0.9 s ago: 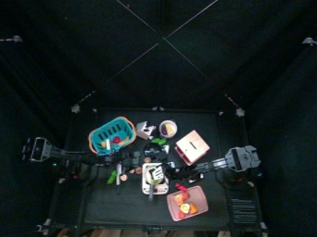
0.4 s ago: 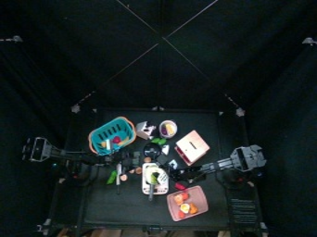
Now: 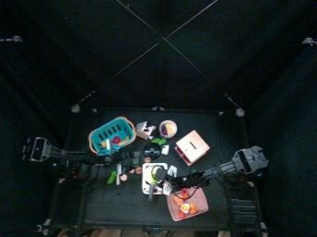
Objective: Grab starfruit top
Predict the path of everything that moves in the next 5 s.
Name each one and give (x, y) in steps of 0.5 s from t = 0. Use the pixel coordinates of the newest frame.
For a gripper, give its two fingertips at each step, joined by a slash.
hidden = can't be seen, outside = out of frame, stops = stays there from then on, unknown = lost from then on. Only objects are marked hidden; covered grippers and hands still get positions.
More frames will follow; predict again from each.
robot's right gripper: (156, 184)/(159, 174) (154, 186)/(156, 175) (152, 187)/(155, 176) (152, 185)/(155, 174) (152, 184)/(155, 175) (152, 184)/(155, 175) (153, 181)/(155, 172) stops

